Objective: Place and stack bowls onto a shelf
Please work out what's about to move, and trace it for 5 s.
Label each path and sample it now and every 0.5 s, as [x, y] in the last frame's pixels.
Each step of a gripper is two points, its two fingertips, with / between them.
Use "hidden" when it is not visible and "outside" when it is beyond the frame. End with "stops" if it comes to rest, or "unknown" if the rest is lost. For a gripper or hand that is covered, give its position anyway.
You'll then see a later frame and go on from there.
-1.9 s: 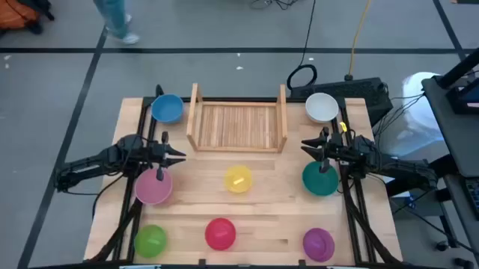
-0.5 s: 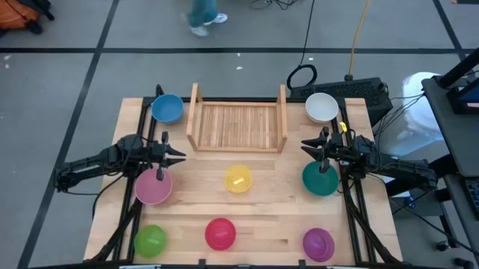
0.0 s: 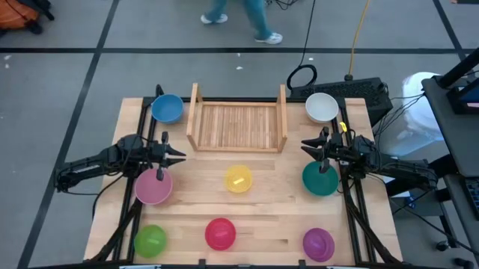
robot's left gripper: [187, 157]/[186, 161] [187, 157]/[186, 161] [187, 157]/[186, 161] [187, 153]/[187, 156] [180, 140]/[180, 143] [196, 141]/[196, 145] [213, 165]/[211, 169] [226, 168]/[224, 172] [227, 183]/[225, 186] [234, 186]/[232, 189] [235, 188]/[233, 192]

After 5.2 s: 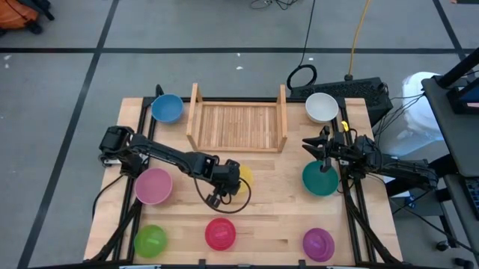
yellow bowl: [238, 179] [238, 179] [238, 179] [238, 179] [238, 179] [236, 177] [230, 157] [222, 123] [214, 104] [213, 106] [214, 113]
robot's left gripper: [235, 188]/[233, 192] [236, 189]/[234, 193] [236, 192]/[235, 195] [235, 191]/[234, 195] [232, 192]/[231, 196] [234, 193]/[234, 194] [232, 174]/[232, 174] [225, 125]/[225, 125] [227, 110]/[227, 110] [229, 122]/[229, 122] [226, 124]/[226, 124]

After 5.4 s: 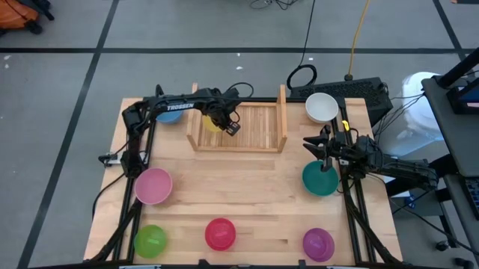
robot's left gripper: [225, 126]/[226, 127] [225, 126]/[226, 127] [225, 126]/[228, 128] [237, 119]/[239, 122] [213, 123]/[214, 127] [173, 153]/[176, 156] [170, 165]/[171, 170] [165, 186]/[165, 191] [161, 174]/[160, 179] [163, 166]/[163, 171] [166, 167]/[165, 171]
robot's right gripper: [303, 145]/[303, 140] [303, 145]/[303, 140] [303, 145]/[303, 140] [307, 141]/[307, 137] [308, 141]/[307, 137] [308, 140]/[308, 136] [311, 139]/[310, 135] stops

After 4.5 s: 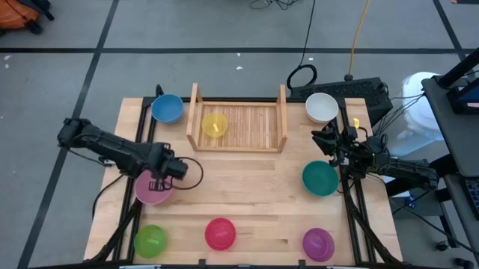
pink bowl: [153, 186] [153, 186] [153, 186] [153, 186] [153, 186] [153, 186] [153, 186] [151, 188] [155, 192] [155, 196] [166, 187]
robot's left gripper: [163, 167]/[162, 171] [166, 167]/[165, 172] [164, 170]/[163, 174] [164, 171]/[163, 175] [164, 170]/[163, 174] [164, 170]/[164, 174] [164, 170]/[164, 174] [161, 172]/[161, 176] [159, 174]/[159, 178] [157, 178]/[157, 182] [157, 179]/[157, 179]

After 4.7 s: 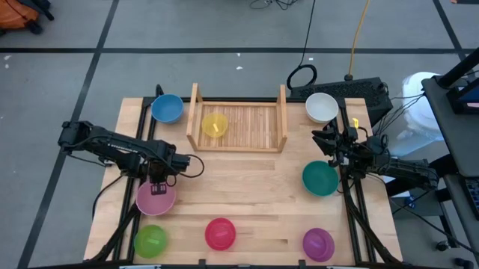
pink bowl: [156, 197] [173, 181] [193, 163] [220, 142] [247, 120] [249, 122] [250, 124] [253, 125] [257, 122] [260, 120] [256, 118]
robot's left gripper: [156, 182]/[156, 182] [158, 175]/[158, 175] [186, 146]/[186, 146] [224, 125]/[224, 125] [240, 107]/[240, 107] [244, 108]/[244, 108] [243, 110]/[243, 110] [242, 116]/[242, 116] [249, 112]/[249, 112] [246, 111]/[249, 114] [246, 101]/[248, 104]

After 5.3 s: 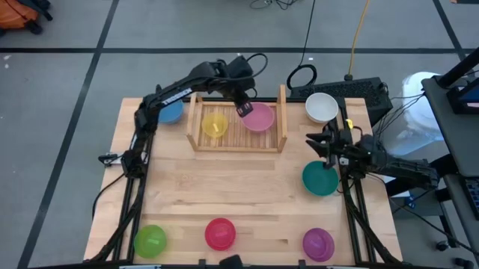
teal bowl: [320, 179] [320, 179] [320, 179] [320, 179] [320, 178] [321, 173] [321, 173] [321, 173] [321, 173] [319, 171] [312, 164]
robot's left gripper: [246, 97]/[248, 101] [237, 90]/[239, 95] [213, 93]/[215, 98] [194, 93]/[197, 98] [186, 91]/[188, 96] stops
robot's right gripper: [309, 138]/[310, 133] [328, 139]/[328, 133] [340, 150]/[341, 145] [329, 158]/[330, 153] [319, 166]/[321, 161] [322, 162]/[323, 157] [318, 157]/[320, 153] [318, 156]/[320, 152] [316, 157]/[318, 153] stops

